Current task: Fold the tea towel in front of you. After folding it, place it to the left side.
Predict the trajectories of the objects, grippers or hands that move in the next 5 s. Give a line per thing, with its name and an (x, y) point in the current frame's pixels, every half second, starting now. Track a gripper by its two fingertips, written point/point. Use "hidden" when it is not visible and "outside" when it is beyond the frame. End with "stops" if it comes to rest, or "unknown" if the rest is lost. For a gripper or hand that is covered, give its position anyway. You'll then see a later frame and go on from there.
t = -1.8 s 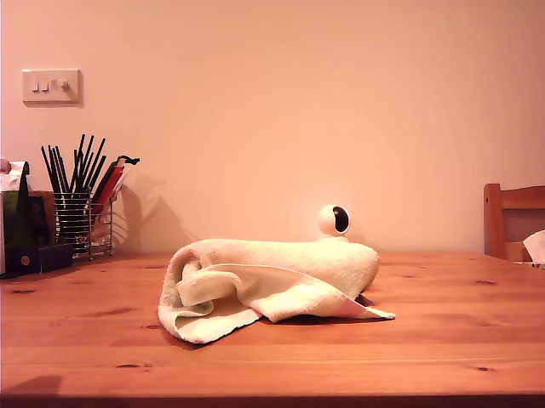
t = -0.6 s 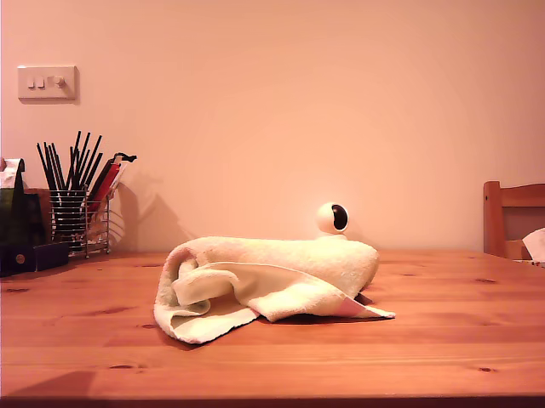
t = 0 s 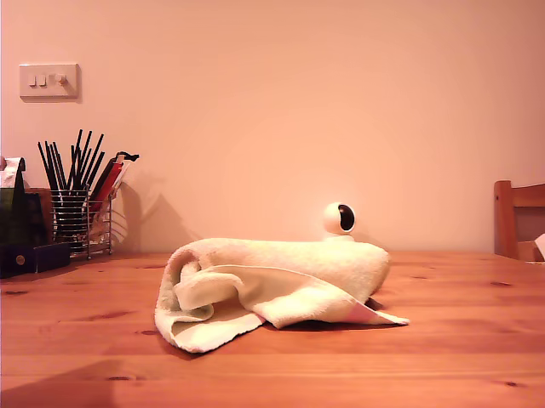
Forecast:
white tea towel with pink stripes: (266, 287) (254, 294) (247, 298) (247, 298) (247, 298) (247, 298) (245, 297) (235, 293) (228, 282) (226, 266) (224, 251)
left gripper: outside outside (14, 151)/(12, 146) (82, 188)/(82, 182) (144, 238)/(146, 232) (171, 294)/(175, 288) (203, 272)/(208, 266) (216, 218)/(222, 213) (209, 188)/(215, 183) (198, 168)/(205, 163) (188, 148)/(195, 143)
right gripper: outside outside (531, 113)/(537, 121) (447, 133)/(459, 139) (372, 167)/(390, 171) (340, 201)/(352, 205) (299, 218)/(306, 223) (268, 227)/(274, 233) (274, 227)/(280, 233) (296, 224)/(303, 228) (318, 221)/(325, 223)

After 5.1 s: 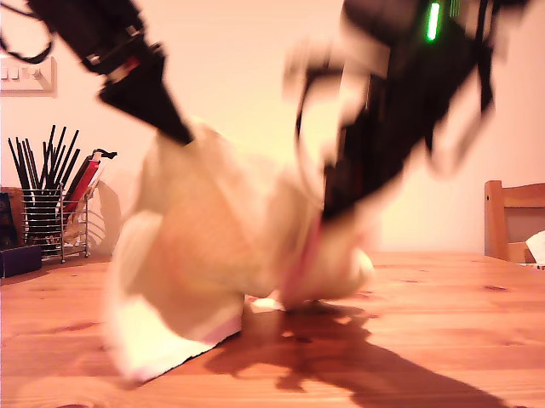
white tea towel with pink stripes: (223, 248) (235, 247) (247, 247) (249, 247) (247, 247) (254, 230) (242, 219) (225, 210) (216, 217) (226, 250) (242, 290)
left gripper: (186, 144)/(192, 139) (175, 220)/(183, 216) (165, 297)/(174, 293) (143, 341)/(152, 337) (128, 343)/(137, 339) (102, 232)/(112, 230) (98, 183)/(106, 181) (99, 149)/(106, 147) (92, 153)/(99, 150) (63, 229)/(71, 227) (32, 296)/(42, 294)
right gripper: (323, 220)/(330, 222) (317, 162)/(322, 164) (311, 104)/(315, 106) (315, 104)/(319, 106) (315, 103)/(319, 105) (346, 108)/(352, 110) (354, 114)/(360, 116) (356, 120)/(362, 123) (360, 148)/(366, 151) (373, 191)/(380, 194) (416, 254)/(424, 257)

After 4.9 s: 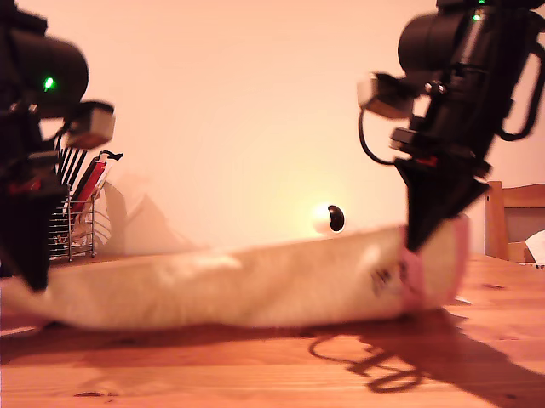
white tea towel with pink stripes: (238, 284) (256, 316) (260, 327) (260, 331) (260, 336) (262, 335) (263, 330) stops
left gripper: (35, 290)/(44, 287) (20, 322)/(32, 318) outside outside outside outside (20, 345)/(26, 341) (59, 325)/(67, 322) (82, 297)/(89, 292) (107, 278)/(113, 272) (133, 260)/(139, 254)
right gripper: (407, 248)/(415, 251) (452, 277)/(463, 280) (435, 292)/(445, 295) (401, 302)/(411, 307) (367, 313)/(376, 318) (382, 313)/(391, 318) (388, 310)/(395, 313) (381, 286)/(387, 290) (405, 236)/(410, 240) (432, 257)/(443, 269) (461, 296)/(479, 317)

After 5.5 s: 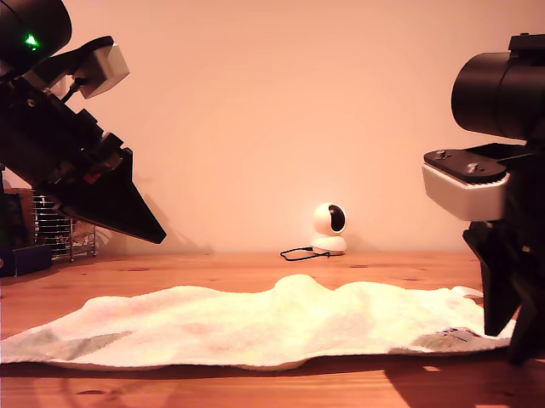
white tea towel with pink stripes: (262, 326) (261, 325) (254, 324) (232, 309) (212, 307) (147, 312) (102, 318) (92, 326) (87, 329) stops
left gripper: (158, 243)/(165, 235) (159, 243)/(166, 235) (154, 247)/(161, 239) (125, 214)/(131, 207) (69, 182)/(74, 176) (21, 164)/(28, 158) outside outside outside (17, 242)/(27, 236) (33, 241)/(46, 235)
right gripper: (490, 335)/(514, 365) (501, 325)/(515, 349) (468, 314)/(473, 320) (339, 203)/(346, 207) (237, 194)/(244, 199) (122, 196)/(130, 201) outside outside (2, 303)/(14, 309) (102, 289)/(111, 294) (185, 251)/(203, 260)

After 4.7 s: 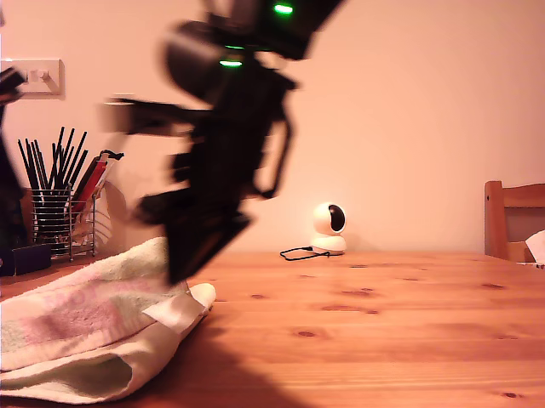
left gripper: (17, 242)/(27, 236) (44, 240)/(58, 235) (46, 236)/(61, 232) (42, 237)/(58, 235) (40, 223)/(58, 222) (40, 222)/(52, 218) (34, 208)/(40, 203) (19, 177)/(26, 171) outside outside (40, 200)/(47, 194)
right gripper: (169, 280)/(175, 284) (196, 231)/(221, 244) (171, 241)/(194, 256) (167, 272)/(191, 286) (171, 286)/(194, 296) (157, 284)/(171, 290) (129, 256)/(136, 260) (85, 215)/(92, 222) (42, 263)/(52, 275) (95, 214)/(108, 223) (164, 258)/(173, 263)

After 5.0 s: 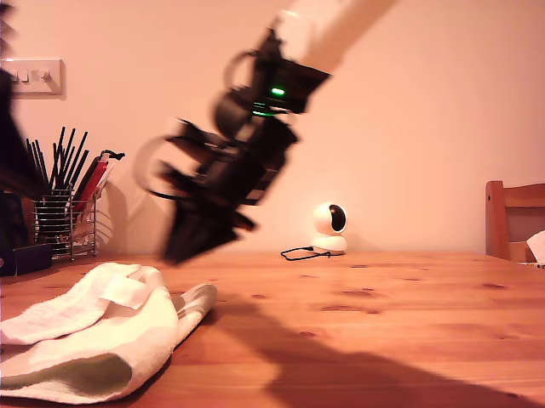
white tea towel with pink stripes: (82, 336) (82, 336) (81, 336) (78, 339) (89, 339) (147, 334) (206, 332) (161, 335) (165, 335) (155, 332) (115, 321)
left gripper: (40, 200)/(47, 194) (80, 301)/(87, 297) (74, 355)/(85, 351) (61, 358)/(72, 354) (54, 351)/(64, 346) (43, 327)/(50, 324) (64, 319)/(74, 314) (96, 319)/(106, 312) (97, 336)/(109, 330) (74, 348)/(93, 345) (28, 328)/(43, 326)
right gripper: (164, 258)/(173, 263) (203, 258)/(208, 263) (184, 269)/(191, 273) (196, 305)/(203, 307) (209, 310)/(220, 311) (271, 312)/(281, 312) (326, 313)/(336, 313) (280, 313)/(289, 314) (289, 313)/(300, 313) (286, 312)/(296, 312) (275, 312)/(284, 313)

